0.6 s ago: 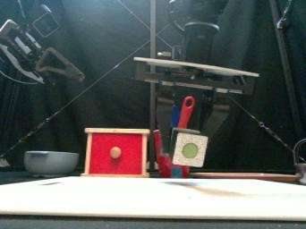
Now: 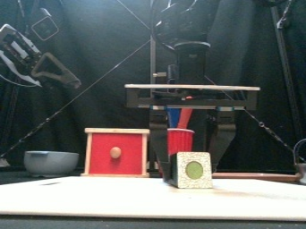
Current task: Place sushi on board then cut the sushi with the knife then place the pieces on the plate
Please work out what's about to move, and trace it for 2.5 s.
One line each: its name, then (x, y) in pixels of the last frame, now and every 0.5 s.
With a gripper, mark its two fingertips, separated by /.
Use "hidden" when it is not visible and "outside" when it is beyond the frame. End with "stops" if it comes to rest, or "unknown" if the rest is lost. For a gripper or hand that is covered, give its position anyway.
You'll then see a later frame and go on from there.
right gripper: (167, 181)/(208, 181) (153, 141)/(188, 143) (172, 96)/(190, 97) (186, 65)/(190, 65) (185, 86)/(189, 87) (183, 107)/(187, 108)

